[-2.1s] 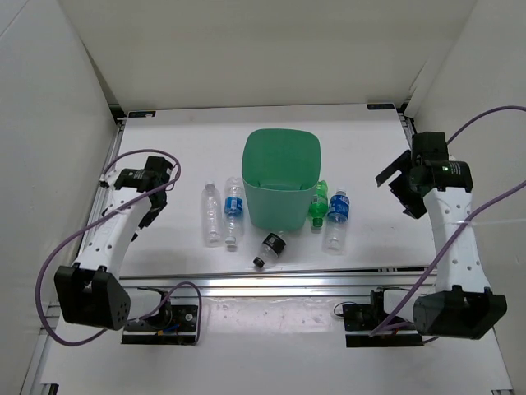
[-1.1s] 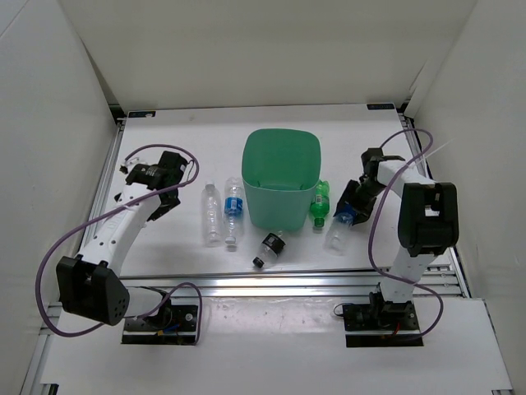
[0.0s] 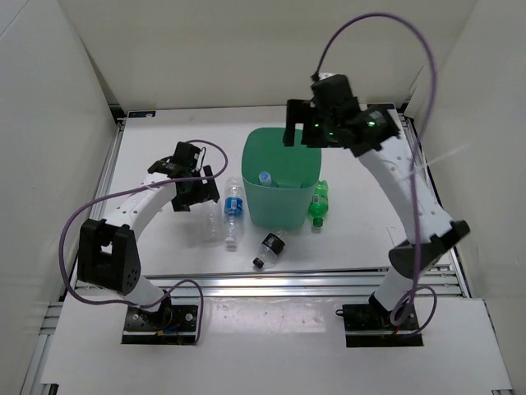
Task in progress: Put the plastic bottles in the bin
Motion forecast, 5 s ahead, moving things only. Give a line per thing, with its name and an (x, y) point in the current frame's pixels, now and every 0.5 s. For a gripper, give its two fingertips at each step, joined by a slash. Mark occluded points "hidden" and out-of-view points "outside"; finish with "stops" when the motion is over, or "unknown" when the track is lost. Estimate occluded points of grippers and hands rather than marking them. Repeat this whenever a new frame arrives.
bottle with dark blue label: (275, 190) (283, 188) (285, 181) (285, 178) stops
clear unlabelled bottle: (212, 214) (224, 181) (243, 132) (276, 145) (287, 196) hidden hidden hidden hidden hidden hidden
bottle with light blue label: (233, 211) (234, 211) (235, 211) (236, 211) (236, 211) (236, 211) (236, 211) (236, 211) (235, 212) (234, 214) (239, 164)
green soda bottle: (319, 203) (320, 203) (320, 203) (320, 203) (325, 203) (331, 196) (335, 157) (318, 129) hidden hidden hidden
robot's left gripper: (190, 209)/(215, 201) (211, 211)/(219, 208) (199, 120)/(212, 114) (273, 144)/(300, 142) (195, 134)/(226, 124) (181, 198)/(209, 187) (195, 207)/(221, 199) (198, 201)/(224, 193) (210, 198)/(235, 190) (225, 209)/(242, 205) (202, 167)/(215, 161)
robot's right gripper: (284, 140)/(316, 141) (309, 140)/(343, 142) (316, 157)/(349, 161) (344, 166)/(372, 180) (327, 202)/(350, 216) (314, 203)/(327, 211) (332, 179)/(340, 184) (307, 146)/(315, 149) (287, 169)/(315, 175) (302, 174)/(329, 177) (312, 176)/(340, 181)

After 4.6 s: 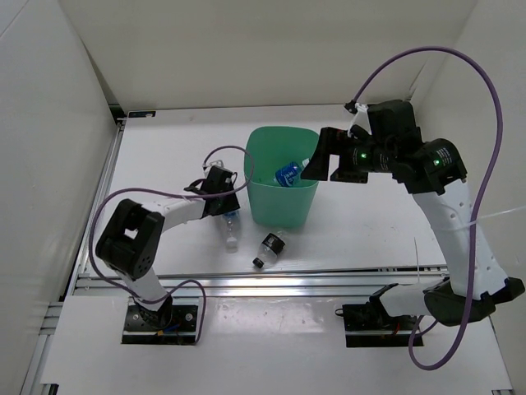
green plastic bin: (283, 177) (283, 177) (283, 177) (283, 177) (276, 172) (266, 165) stops
bottle with dark blue label: (284, 176) (284, 176) (284, 176) (284, 175) (278, 172) (270, 167) stops
clear unlabelled bottle: hidden (298, 186) (298, 186) (298, 186) (290, 182) (281, 177) stops
bottle with light blue label: (230, 215) (243, 143) (264, 135) (283, 171) (276, 166) (266, 160) stops
small bottle with black label: (271, 248) (271, 248) (271, 248) (271, 248) (272, 249) (272, 251) (265, 256) (262, 259) (262, 258) (262, 259) (263, 267)
robot's left gripper: (224, 209)/(236, 205) (207, 122)/(221, 116) (259, 137)/(287, 135) (157, 128)/(185, 111) (151, 198)/(173, 178) (148, 227)/(163, 202) (144, 233)/(158, 208) (143, 236)/(157, 210) (143, 238)/(156, 212) (139, 243)/(152, 216) (129, 255)/(140, 227)
robot's right gripper: (302, 174)/(330, 176) (318, 177)/(345, 185) (334, 175)/(359, 189) (322, 198)/(340, 222) (286, 226)/(306, 246) (272, 235)/(294, 251) (270, 241)/(284, 252) (270, 233)/(292, 250) (267, 226)/(288, 249) (257, 248)/(277, 268) (255, 265)/(269, 278)

